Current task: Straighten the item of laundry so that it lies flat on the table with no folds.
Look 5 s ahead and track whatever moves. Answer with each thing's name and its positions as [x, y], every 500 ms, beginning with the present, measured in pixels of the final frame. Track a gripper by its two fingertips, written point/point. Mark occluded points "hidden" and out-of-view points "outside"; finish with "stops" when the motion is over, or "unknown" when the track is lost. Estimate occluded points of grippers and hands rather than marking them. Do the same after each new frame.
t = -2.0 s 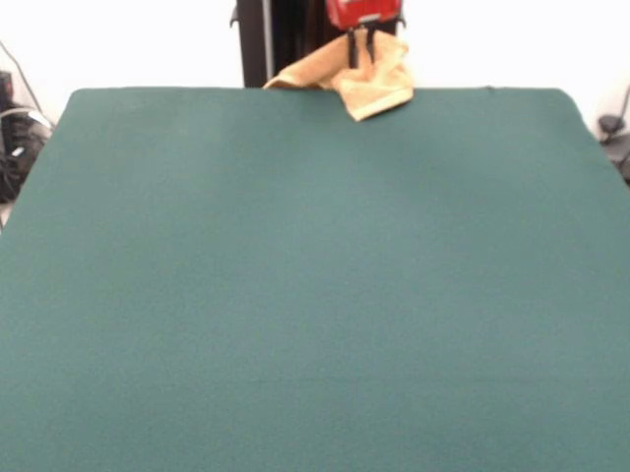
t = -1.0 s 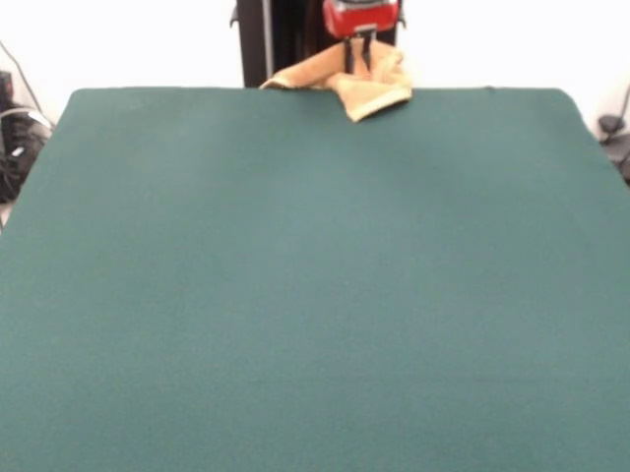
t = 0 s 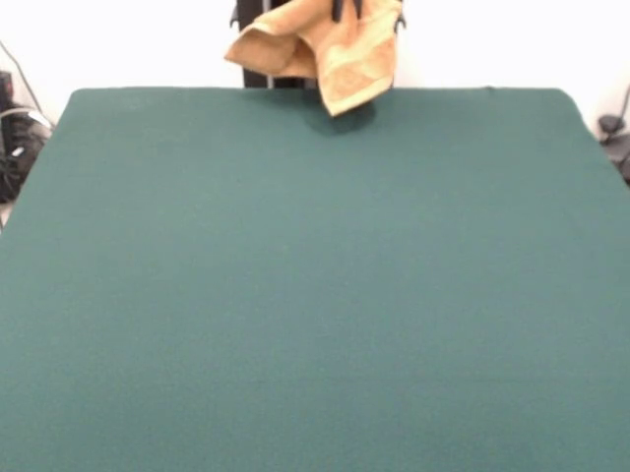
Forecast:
orange towel: [330, 45] [335, 48] [340, 56] [342, 73] [337, 87] [344, 115] [342, 145] stops
gripper: [351, 19]/[347, 20] [358, 20]/[353, 20] [363, 26]/[358, 26] [365, 45]/[360, 45] [359, 57]/[353, 57] [385, 64]/[351, 64] [387, 70]/[351, 70] [388, 75]/[352, 74] [387, 85]/[350, 84] [395, 105]/[359, 105] [421, 123]/[386, 126]

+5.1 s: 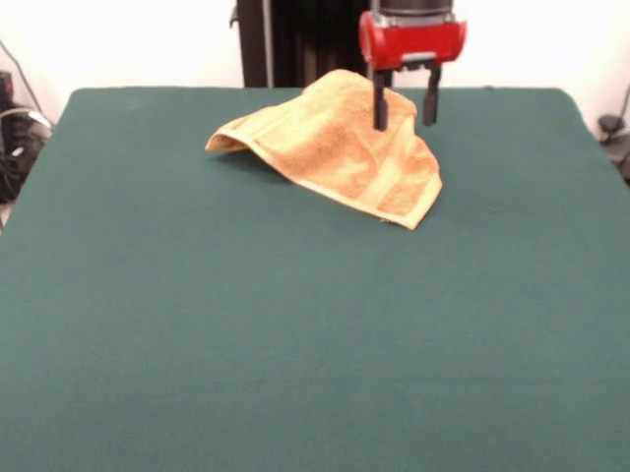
orange towel: [342, 145] [342, 145] [342, 145] [342, 145] [340, 146] [339, 147] [338, 148] [338, 149] [341, 155] [347, 168] [361, 190]
gripper: [425, 126]/[390, 130] [437, 158]/[404, 163] [428, 187]/[396, 193] [411, 192]/[381, 199] [407, 197]/[378, 205] [398, 202]/[380, 207] [387, 206]/[387, 206] [389, 207]/[389, 207] [396, 214]/[396, 214] [408, 234]/[408, 234] [437, 262]/[437, 262]

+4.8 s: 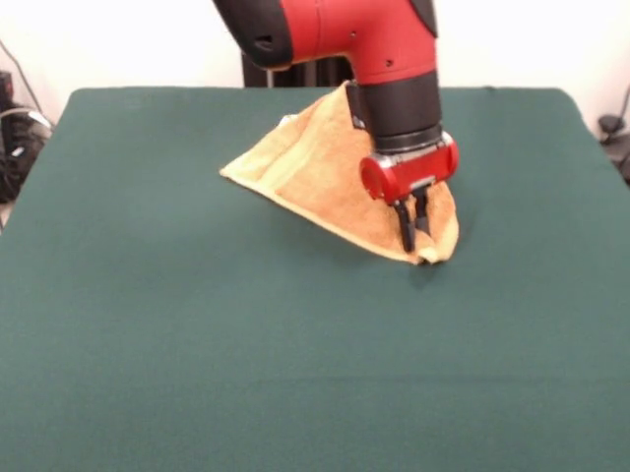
orange towel: [353, 177] [369, 201] [385, 212] [395, 221] stops
gripper: [421, 249]/[421, 249] [459, 271]/[459, 271] [494, 275]/[494, 275] [510, 266]/[480, 282] [497, 264]/[467, 278] [396, 252]/[362, 261] [315, 227]/[280, 232] [280, 208]/[247, 212] [277, 211]/[244, 215] [277, 211]/[244, 215] [269, 212]/[269, 212]

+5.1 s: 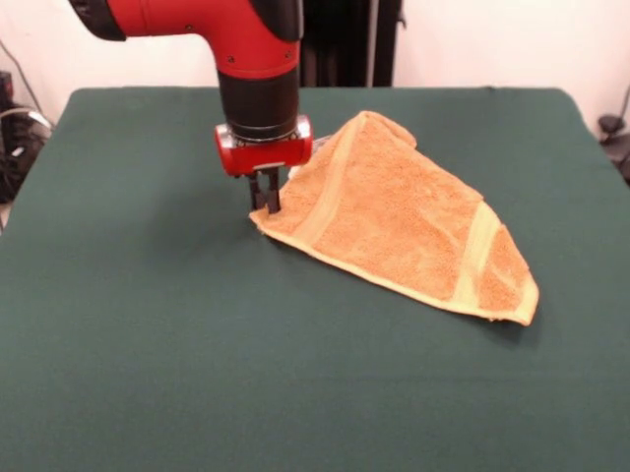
orange towel: [394, 222] [394, 222] [392, 222] [391, 223] [391, 223] [391, 223] [388, 221] [318, 229] [226, 260] [187, 284] [187, 289]
gripper: [269, 212]/[269, 212] [268, 213]/[268, 213] [266, 214]/[266, 214] [265, 216]/[265, 216] [264, 216]/[264, 216] [264, 214]/[264, 214] [259, 204]/[259, 204] [189, 194]/[189, 194] [52, 233]/[52, 233] [68, 306]/[18, 322] [118, 338]/[69, 357]

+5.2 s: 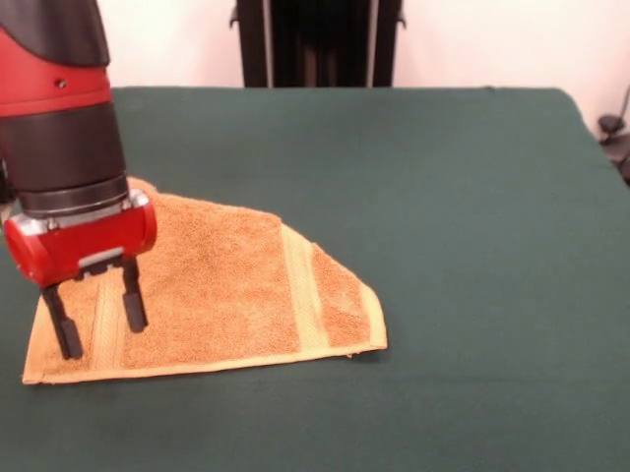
gripper: [136, 331]/[88, 351] [155, 250]/[106, 270] [164, 185]/[115, 201] [192, 185]/[151, 202] [199, 199]/[163, 216] [205, 212]/[175, 231] [215, 216]/[187, 235] [219, 177]/[190, 195] [210, 170]/[179, 187] [214, 196]/[186, 213] [233, 203]/[208, 221]

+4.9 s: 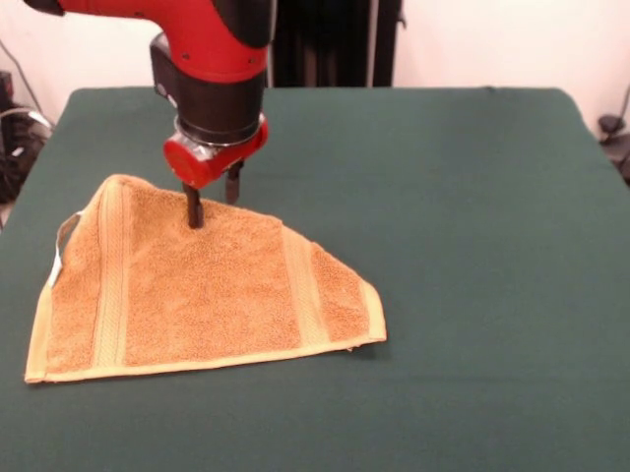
orange towel: [188, 287] [189, 289] [189, 291] [190, 292] [203, 286] [242, 258] [259, 240] stops
gripper: [230, 201]/[204, 220] [236, 220]/[211, 238] [225, 234]/[212, 243] [218, 241]/[218, 241] [238, 234]/[238, 234] [270, 196]/[270, 196] [286, 172]/[285, 172] [293, 197]/[293, 197] [292, 199]/[292, 199] [311, 183]/[289, 201] [314, 182]/[288, 203]

